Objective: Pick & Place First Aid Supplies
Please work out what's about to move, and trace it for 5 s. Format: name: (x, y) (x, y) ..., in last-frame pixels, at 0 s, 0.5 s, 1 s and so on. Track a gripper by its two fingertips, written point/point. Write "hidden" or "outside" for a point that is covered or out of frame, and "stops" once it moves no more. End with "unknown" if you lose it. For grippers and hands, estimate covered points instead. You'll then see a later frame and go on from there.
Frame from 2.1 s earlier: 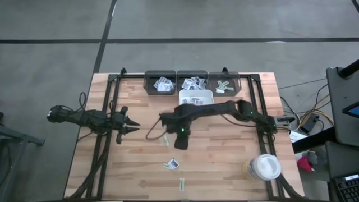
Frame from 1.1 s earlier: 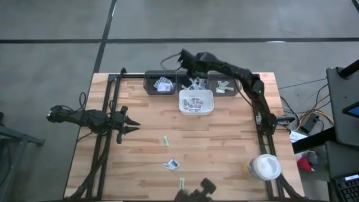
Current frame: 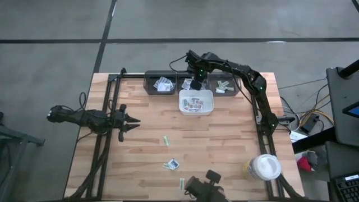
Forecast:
robot's right gripper: (198, 80)/(199, 79) (190, 78)/(192, 76) (183, 102)/(183, 100) (178, 139)/(178, 136) (176, 159)/(177, 153) (174, 161)/(175, 156) (174, 163)/(175, 158) (175, 161)/(176, 157) (177, 157)/(178, 155) (179, 154)/(179, 154) (167, 127)/(167, 127)

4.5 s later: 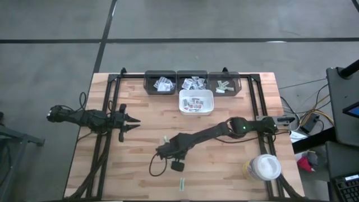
robot's right gripper: (179, 154)/(179, 154) (167, 127)/(167, 127) (185, 88)/(185, 88) (195, 76)/(195, 76) (198, 81)/(198, 81) (196, 81)/(197, 79) (190, 89)/(192, 86) (186, 125)/(187, 121) (181, 160)/(182, 157) (178, 168)/(179, 165) (173, 168)/(173, 164)

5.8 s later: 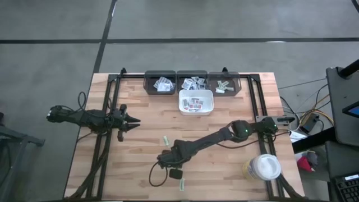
robot's right gripper: (176, 163)/(176, 160) (184, 152)/(184, 152) (202, 99)/(202, 99) (231, 79)/(231, 79) (226, 83)/(226, 83) (223, 87)/(223, 87) (221, 87)/(224, 86) (206, 90)/(210, 89) (180, 119)/(182, 116) (173, 132)/(174, 129) (175, 136)/(176, 134)

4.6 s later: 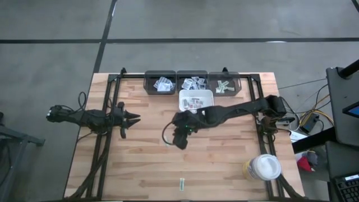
robot's left gripper: (140, 117)/(140, 120) (139, 120)/(139, 122) (151, 126)/(152, 129) (166, 135)/(167, 139) (168, 137)/(167, 141) (168, 136)/(167, 139) (167, 138)/(167, 139) (168, 139)/(168, 139) (172, 139)/(172, 139) (170, 137)/(170, 138) (169, 137)/(169, 140)
robot's right gripper: (173, 134)/(174, 131) (176, 137)/(177, 134) (184, 128)/(185, 127) (201, 123)/(201, 122) (211, 123)/(211, 122) stops

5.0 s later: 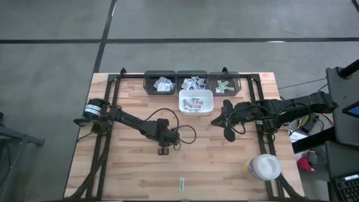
green wrapped bandage: hidden hidden hidden (184, 126) (190, 107) (193, 95) (193, 93) (194, 93) (195, 93) (211, 87) (224, 83)
robot's left gripper: (169, 137)/(169, 140) (170, 139)/(170, 141) (173, 140)/(173, 140) (184, 120)/(184, 120) (188, 100)/(188, 100) (190, 90)/(190, 90) (189, 89)/(189, 89) (191, 88)/(191, 88) (191, 89)/(191, 89) (188, 81)/(190, 84) (173, 85)/(176, 88)
robot's right gripper: (211, 124)/(211, 123) (211, 124)/(211, 123) (211, 124)/(211, 123) (211, 126)/(211, 126) (205, 110)/(206, 106) (199, 100)/(201, 93) (195, 95)/(198, 88) (196, 94)/(198, 88) (197, 92)/(197, 92) (199, 92)/(199, 92) (220, 74)/(220, 74)

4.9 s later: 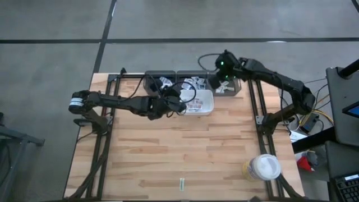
robot's left gripper: (173, 81)/(177, 85) (168, 95)/(171, 98) (161, 101)/(164, 104) (153, 103)/(156, 106) (153, 109)/(155, 113) (154, 110)/(156, 113) (155, 114)/(156, 118) stops
robot's right gripper: (216, 76)/(216, 76) (221, 82)/(221, 82) (222, 87)/(222, 87) (218, 90)/(221, 88) (209, 102)/(211, 99) (202, 139)/(201, 135) (191, 167)/(189, 164) (187, 180)/(185, 177) (184, 185)/(180, 180) (181, 180)/(178, 175) (185, 175)/(183, 170)

